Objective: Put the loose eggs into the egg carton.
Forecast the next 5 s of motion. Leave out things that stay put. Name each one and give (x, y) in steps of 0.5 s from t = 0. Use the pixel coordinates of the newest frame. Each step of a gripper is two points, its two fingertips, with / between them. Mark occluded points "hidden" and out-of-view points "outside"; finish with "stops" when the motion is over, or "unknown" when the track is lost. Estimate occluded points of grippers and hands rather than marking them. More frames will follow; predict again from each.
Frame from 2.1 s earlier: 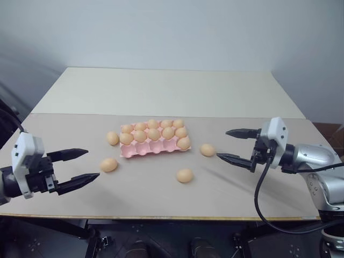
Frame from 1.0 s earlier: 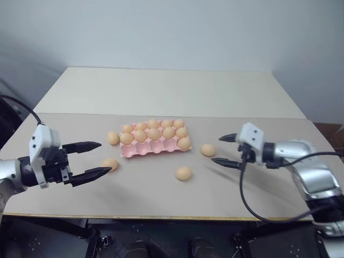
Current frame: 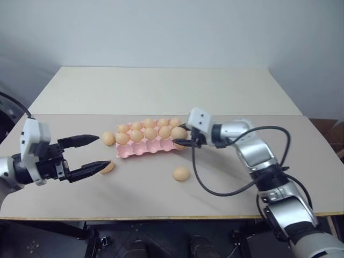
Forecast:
brown egg: (179, 134) (168, 142) (168, 143) (168, 143) (168, 143) hidden hidden (168, 143) stops
brown egg: (183, 174) (183, 174) (183, 174) (183, 174) (183, 173) (164, 154) (153, 142) (154, 145) stops
brown egg: (107, 165) (107, 165) (107, 165) (107, 165) (107, 165) (107, 165) (107, 165) (107, 165) (107, 165) (108, 164) (123, 152)
left gripper: (99, 138)/(111, 161) (98, 137)/(110, 161) (73, 142)/(83, 166) (81, 147)/(89, 172) (92, 149)/(99, 174) (92, 150)/(100, 175) (85, 149)/(95, 173) (76, 148)/(86, 170) (85, 152)/(95, 171) (109, 155)/(119, 169) (123, 145)/(133, 156)
right gripper: (178, 126)/(172, 141) (168, 123)/(159, 142) (224, 139)/(221, 164) (205, 152)/(204, 179) (179, 163)/(177, 181) (163, 148)/(158, 160) (170, 131)/(162, 147) (206, 133)/(201, 156) (220, 142)/(217, 167) (216, 139)/(212, 166) (216, 137)/(210, 163)

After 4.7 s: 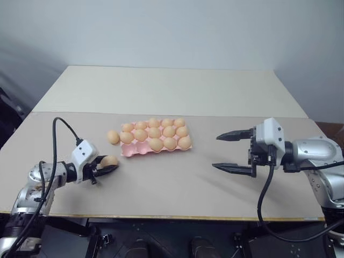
brown egg: (109, 162) (133, 145) (139, 144) stops
brown egg: (112, 138) hidden (112, 138) (112, 138) (114, 137) (114, 137) (112, 137) (108, 139) (107, 140) (115, 143) (123, 146)
left gripper: (109, 156)/(119, 166) (132, 138)/(142, 149) (134, 124)/(144, 141) (90, 137)/(102, 156) (78, 138)/(94, 157) (92, 135)/(107, 142) (105, 133)/(118, 130) (106, 134)/(117, 134) (106, 131)/(116, 134) (112, 124)/(124, 131) (118, 117)/(131, 128)

